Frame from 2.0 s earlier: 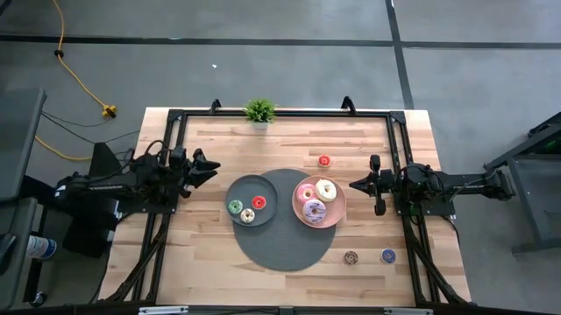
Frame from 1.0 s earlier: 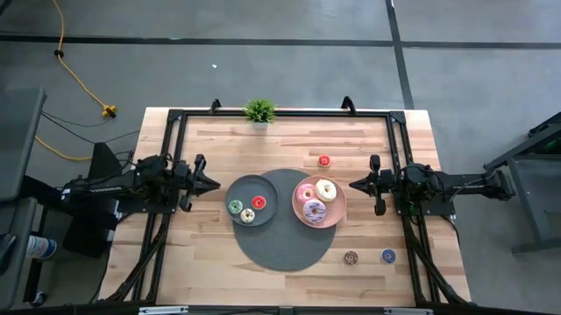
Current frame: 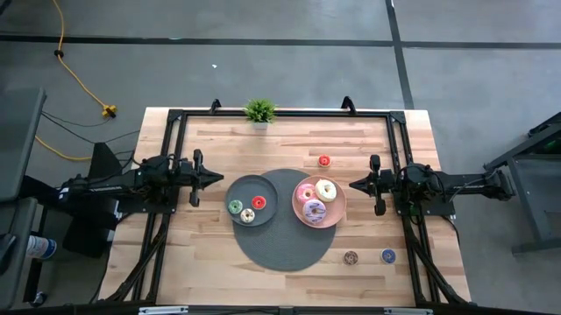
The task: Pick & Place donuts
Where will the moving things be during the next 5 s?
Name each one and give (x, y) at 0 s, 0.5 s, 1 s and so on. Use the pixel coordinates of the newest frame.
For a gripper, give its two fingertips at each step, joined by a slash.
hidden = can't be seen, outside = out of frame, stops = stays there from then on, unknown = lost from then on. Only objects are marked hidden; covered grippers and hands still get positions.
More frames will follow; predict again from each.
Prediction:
robot's right gripper: (349, 185)/(349, 185) (349, 185)/(349, 185) (350, 183)/(350, 183) (356, 161)/(356, 161) (346, 149)/(347, 149) (343, 155)/(351, 158) (330, 155)/(338, 159) (324, 157)/(332, 161) stops

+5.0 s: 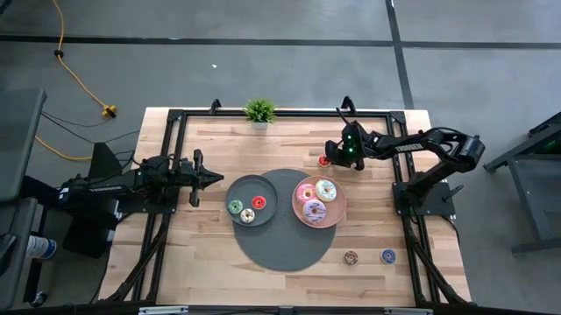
small red donut: (324, 161) (324, 161) (323, 161) (321, 160) (321, 160) (321, 160) (318, 158) (309, 154) (296, 164) (279, 186) (259, 190)
robot's right gripper: (323, 160)/(329, 162) (324, 159)/(329, 161) (323, 160)/(328, 162) (320, 160)/(325, 162) (320, 160)/(325, 162) (320, 160)/(324, 162) (320, 160)/(323, 161) (310, 154)/(312, 155) (299, 162)/(301, 161) (280, 186)/(282, 183) (258, 191)/(260, 189)

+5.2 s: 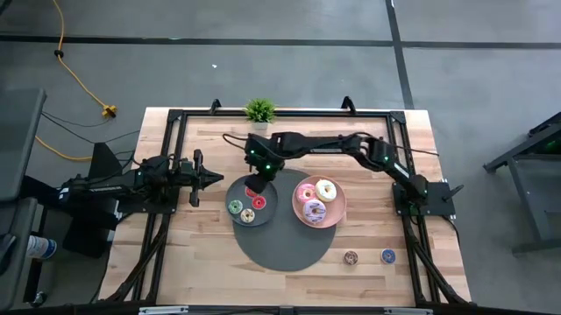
robot's right gripper: (253, 190)/(256, 188) (248, 192)/(250, 189) (245, 195)/(247, 192) (245, 195)/(248, 192) (246, 198)/(249, 196) (245, 199)/(249, 195) (244, 197)/(250, 192) (244, 197)/(246, 188) (261, 197)/(262, 186) (303, 193)/(304, 183) (347, 200)/(351, 191)

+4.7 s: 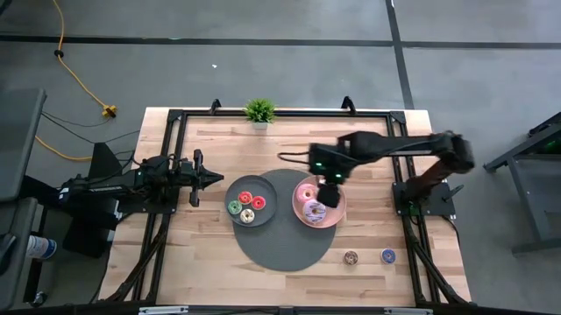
robot's right gripper: (323, 195)/(325, 185) (358, 205)/(363, 198) (364, 227)/(370, 222) (361, 234)/(366, 230) (358, 236)/(363, 230) (356, 245)/(359, 238) (352, 253)/(354, 246) (353, 253)/(356, 246) (354, 255)/(358, 249) (350, 257)/(355, 252) (347, 260)/(352, 255)

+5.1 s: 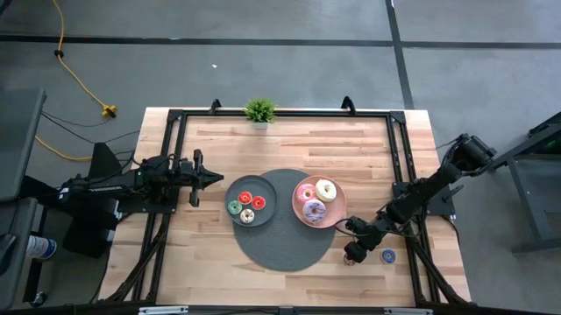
small chocolate donut: (350, 259) (349, 259) (341, 260) (325, 255) (297, 237) (269, 214) (255, 190) (254, 185) hidden hidden (254, 186)
robot's right gripper: (348, 260)/(352, 255) (348, 258)/(351, 255) (342, 260)/(344, 257) (326, 259)/(327, 256) (303, 233)/(305, 229) (266, 218)/(268, 215) (253, 190)/(256, 187) (256, 183)/(259, 181) stops

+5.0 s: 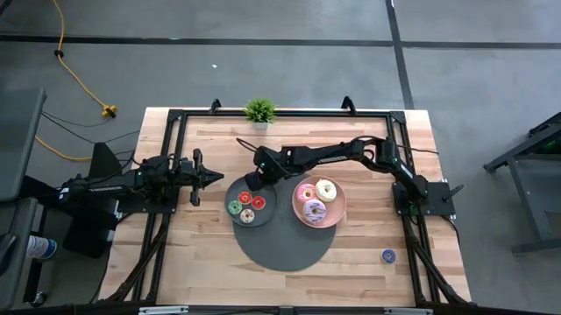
robot's right gripper: (253, 185)/(257, 184) (252, 186)/(258, 183) (245, 182)/(252, 179) (257, 176)/(264, 170) (307, 180)/(314, 170) (344, 204)/(352, 194) (351, 245)/(360, 237) (368, 255)/(375, 244) (383, 242)/(390, 232) (394, 240)/(399, 232) (404, 245)/(401, 236)

